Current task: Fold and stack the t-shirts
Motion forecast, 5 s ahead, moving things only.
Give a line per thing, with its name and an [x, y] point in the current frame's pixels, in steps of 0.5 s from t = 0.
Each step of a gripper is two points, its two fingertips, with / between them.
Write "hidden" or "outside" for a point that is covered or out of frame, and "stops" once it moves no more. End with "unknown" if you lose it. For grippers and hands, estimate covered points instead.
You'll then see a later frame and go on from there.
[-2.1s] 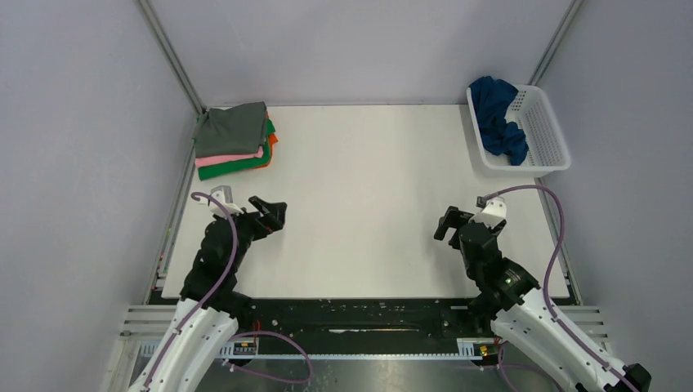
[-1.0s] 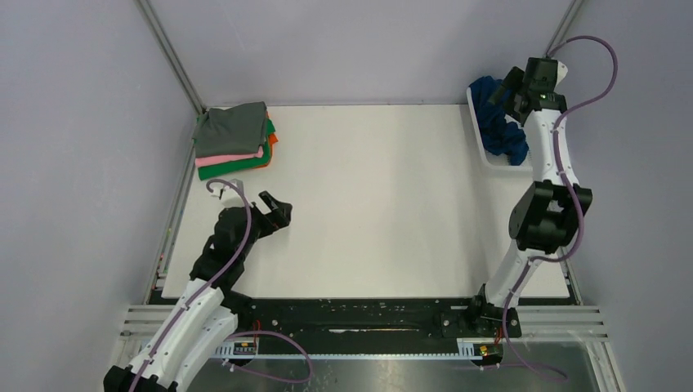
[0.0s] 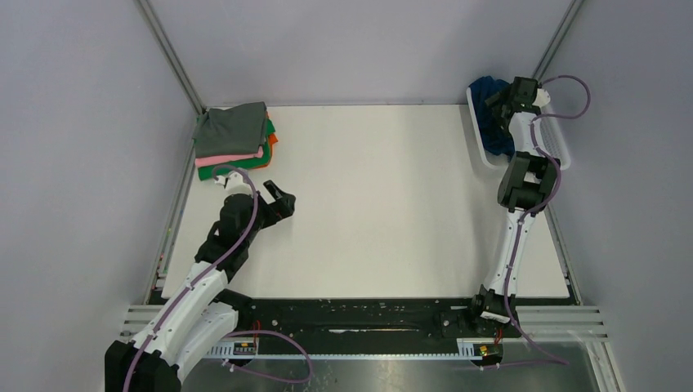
dark blue t-shirt with cartoon print: [496, 117] [495, 117] [501, 117] [447, 108] [361, 212] [370, 235] [370, 235] [370, 235] [369, 238] [370, 230] [384, 205]
robot's left gripper: [267, 207]/[292, 196] [267, 205]/[292, 194] [264, 202]/[289, 192] [269, 212]/[291, 202] [270, 226]/[291, 214] [280, 258]/[303, 244] [297, 249]/[316, 238] [319, 243]/[319, 243] [305, 249]/[306, 248] [282, 220]/[283, 220] [213, 171]/[213, 171]
robot's right gripper: [489, 106]/[502, 127] [491, 112]/[492, 114] [503, 86]/[503, 86] [437, 54]/[437, 54] [402, 188]/[414, 188] [420, 202]/[449, 204] [360, 200]/[386, 193] [340, 207]/[361, 199] [354, 208]/[354, 208] [395, 169]/[395, 169] [492, 158]/[492, 158]

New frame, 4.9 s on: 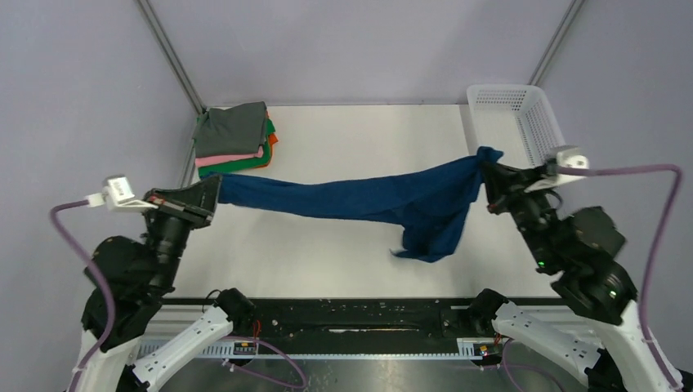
dark blue t-shirt with cartoon print: [388, 201] [363, 225] [375, 219] [379, 203] [381, 193] [384, 193] [384, 193] [384, 193] [383, 193] [376, 196] [367, 203]
robot's left gripper: [220, 174]/[220, 173] [166, 169]/[166, 169] [227, 146]/[228, 146] [261, 158]/[262, 158] [272, 131]/[296, 117] [265, 171]/[293, 158] [268, 245]/[295, 233] [294, 232]/[312, 226] [303, 230]/[303, 229] [264, 233]/[265, 233] [262, 234]/[262, 233]
robot's right gripper: [481, 159]/[481, 159] [552, 176]/[552, 176] [511, 147]/[511, 147] [465, 152]/[465, 152] [438, 119]/[465, 121] [439, 160]/[470, 167] [447, 208]/[475, 220] [448, 212]/[476, 224] [449, 215]/[478, 227] [443, 229]/[471, 242] [426, 267]/[452, 275]

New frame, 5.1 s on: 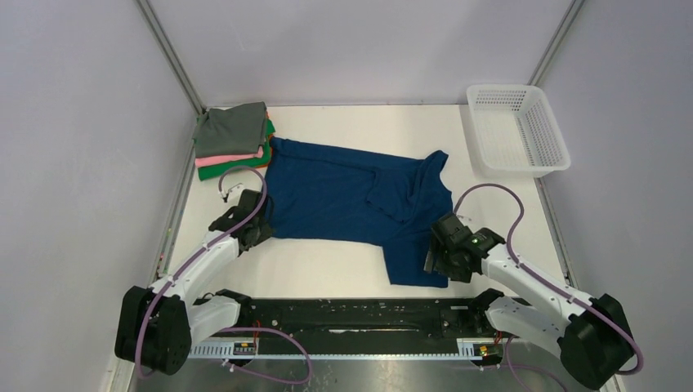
dark blue t-shirt with cartoon print: [365, 205] [364, 205] [361, 198] [353, 195] [356, 221] [361, 230] [363, 222] [363, 209] [363, 203] stops
robot's left gripper: [263, 234]/[263, 233] [264, 232]/[265, 231] [263, 225]/[264, 225] [232, 164]/[233, 163] [169, 151]/[170, 151] [151, 172]/[151, 172] [238, 116]/[239, 116] [280, 134]/[280, 134] [278, 114]/[300, 101] [292, 140]/[317, 127] [295, 203]/[319, 191]
robot's right gripper: [427, 270]/[451, 277] [424, 275]/[442, 280] [429, 257]/[429, 257] [487, 176]/[487, 176] [570, 162]/[570, 162] [614, 177]/[614, 177] [501, 108]/[501, 108] [443, 122]/[443, 122] [423, 86]/[445, 91] [410, 148]/[436, 156] [397, 225]/[426, 230]

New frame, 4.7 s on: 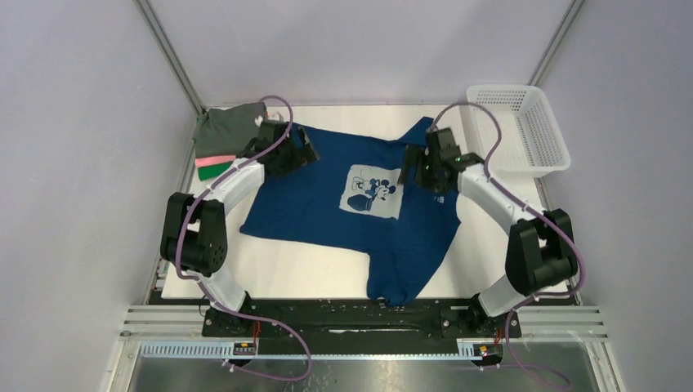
robot's left gripper: [294, 169]/[318, 157] [295, 205]/[318, 192] [299, 210]/[322, 196] [259, 211]/[282, 191] [241, 254]/[259, 230] [257, 243]/[262, 237] [258, 237]/[258, 237] [256, 237]/[256, 236] [255, 239]/[255, 238] [248, 249]/[249, 249] [248, 247]/[249, 247]
robot's right gripper: [399, 182]/[426, 189] [399, 224]/[427, 230] [408, 198]/[434, 208] [437, 187]/[465, 197] [439, 206]/[468, 217] [441, 208]/[470, 218] [429, 227]/[458, 233] [412, 287]/[431, 284] [413, 289]/[415, 289] [436, 316]/[436, 316] [427, 297]/[427, 297]

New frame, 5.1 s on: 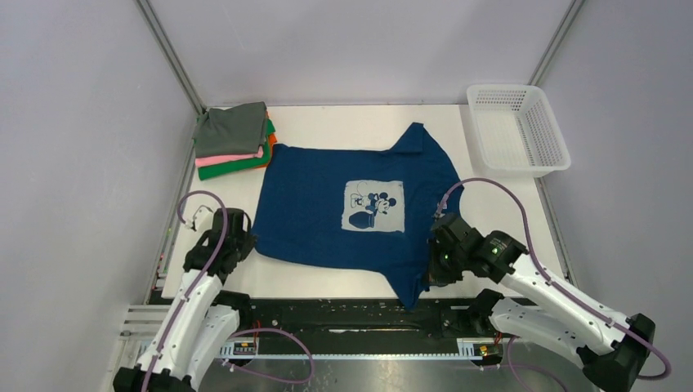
dark blue t-shirt with cartoon print: [363, 211] [362, 200] [362, 194] stops
robot's left gripper: [250, 241]/[250, 240] [252, 214]/[252, 213] [256, 192]/[256, 191] [254, 173]/[274, 153] [269, 205]/[291, 186] [276, 206]/[297, 189] [274, 206]/[296, 189] [274, 206]/[296, 189] [274, 206]/[296, 189] [273, 208]/[295, 191] [277, 193]/[299, 176]
robot's right gripper: [424, 280]/[424, 280] [427, 231]/[427, 231] [431, 195]/[431, 195] [418, 153]/[444, 163] [403, 199]/[428, 209] [395, 195]/[419, 205] [403, 198]/[426, 207] [408, 207]/[422, 211] [413, 201]/[413, 202] [398, 171]/[410, 174] [397, 190]/[424, 195]

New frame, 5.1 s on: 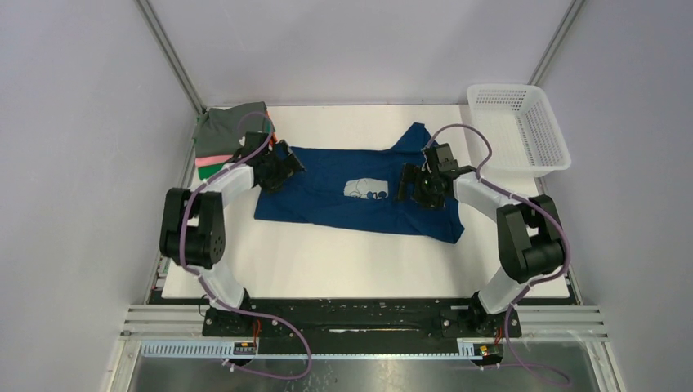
dark blue t-shirt with cartoon print: [362, 188] [366, 209] [369, 230] stops
robot's left gripper: [284, 187]/[305, 170] [289, 213]/[310, 196] [280, 253]/[303, 235] [251, 205]/[274, 186] [259, 198]/[276, 185] [268, 200]/[269, 199] [271, 199]/[272, 199] [270, 198]/[270, 198] stops
robot's right gripper: [394, 200]/[419, 206] [399, 224]/[424, 233] [411, 251]/[437, 260] [419, 205]/[447, 214] [418, 207]/[445, 217] [422, 205]/[449, 215] [411, 157]/[432, 165] [408, 156]/[421, 160] [417, 172]/[417, 172] [424, 169]/[435, 172] [406, 152]/[423, 157]

